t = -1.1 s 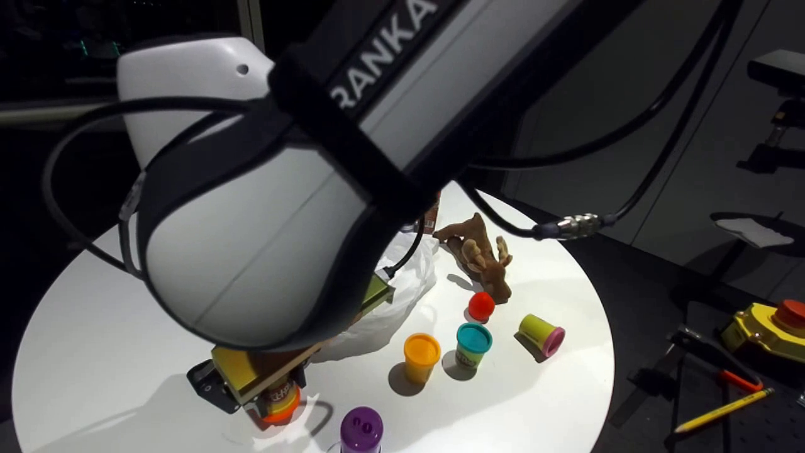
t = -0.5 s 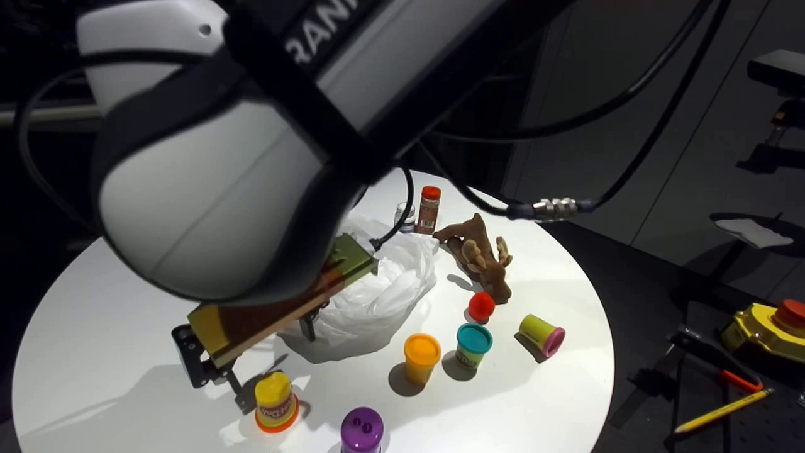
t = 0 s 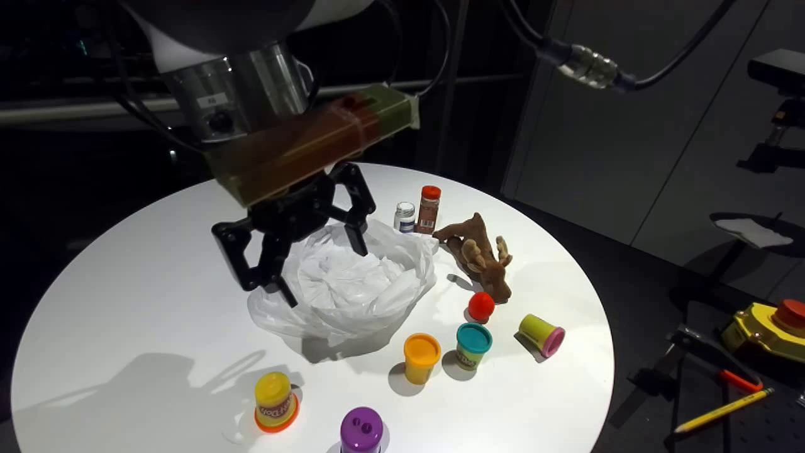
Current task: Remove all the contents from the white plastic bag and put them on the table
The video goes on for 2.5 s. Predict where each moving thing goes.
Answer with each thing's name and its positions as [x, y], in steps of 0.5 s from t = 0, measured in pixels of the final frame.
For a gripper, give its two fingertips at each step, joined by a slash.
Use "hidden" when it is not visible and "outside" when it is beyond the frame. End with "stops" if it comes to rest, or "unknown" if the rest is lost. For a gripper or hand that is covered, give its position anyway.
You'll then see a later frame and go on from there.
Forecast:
gripper: [358, 253]/[294, 299] [461, 211]/[411, 250] [585, 169]/[550, 200] [659, 136]/[636, 173] [699, 82]/[687, 120] [704, 59]/[690, 87]

